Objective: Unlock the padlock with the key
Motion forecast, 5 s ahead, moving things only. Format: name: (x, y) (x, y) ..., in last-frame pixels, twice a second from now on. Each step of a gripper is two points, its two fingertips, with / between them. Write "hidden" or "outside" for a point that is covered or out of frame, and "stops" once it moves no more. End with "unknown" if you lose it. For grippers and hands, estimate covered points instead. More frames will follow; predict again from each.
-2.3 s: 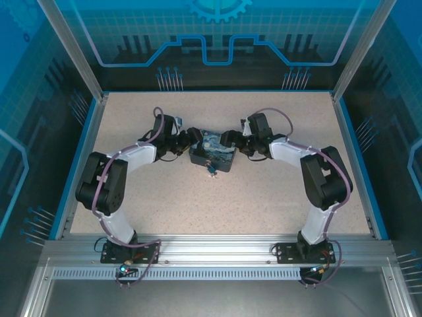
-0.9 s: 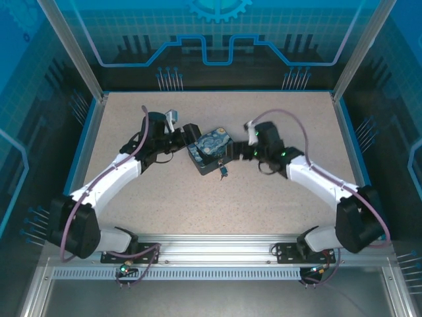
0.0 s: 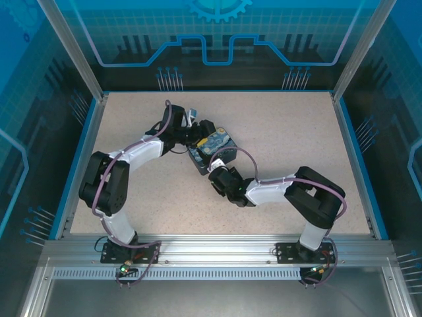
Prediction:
robot's right gripper: (219, 180)/(230, 172) (227, 176)/(229, 174) (225, 175)/(230, 171) (220, 173)/(229, 167) (224, 172)/(227, 170) (223, 172)/(226, 171) (224, 172)/(227, 171) (230, 171)/(240, 167) (222, 174)/(232, 169) (225, 170)/(231, 168) (223, 172)/(228, 170)

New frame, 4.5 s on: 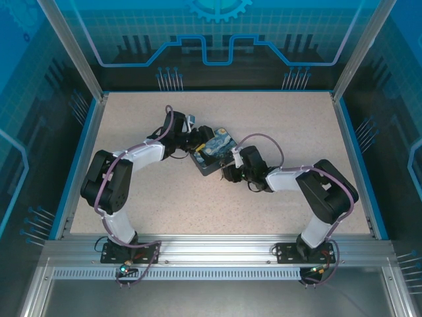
Starry Night tin box: (214, 152) (214, 152) (215, 153) (217, 154) (215, 153) (212, 151) (210, 150) (207, 147) stops
small blue padlock with key: (224, 171) (224, 171) (228, 169) (232, 167) (238, 165) (245, 164) (252, 163) (245, 180) (238, 186) stops
robot's left gripper: (205, 145)/(214, 137) (205, 145)/(214, 137) (205, 145)/(214, 137) (208, 150)/(218, 143) (213, 155)/(224, 149) (214, 155)/(224, 149) (200, 147)/(211, 139) (191, 135)/(203, 126) (167, 132)/(179, 122) (155, 135)/(167, 124) (128, 143)/(145, 131)
robot's right gripper: (225, 171)/(231, 168) (223, 172)/(228, 170) (225, 171)/(226, 171) (232, 168)/(232, 168) (236, 165)/(236, 165) (244, 157)/(244, 157) (253, 158)/(254, 158) (249, 182)/(249, 182) (238, 188)/(238, 188) (240, 182)/(247, 184) (265, 156)/(287, 159)

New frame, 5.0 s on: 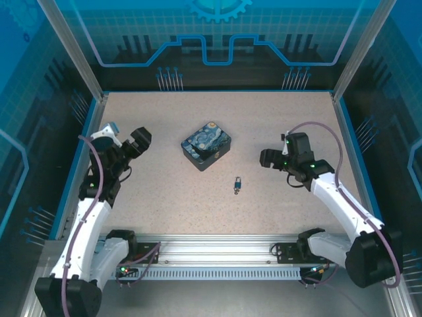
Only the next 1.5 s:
robot's left gripper: (128, 143)/(145, 131) (120, 171)/(141, 161) (126, 163)/(148, 157) (137, 151)/(158, 150)
robot's right gripper: (265, 156)/(286, 159) (290, 164)/(314, 168) (281, 151)/(304, 151) (275, 145)/(297, 144)

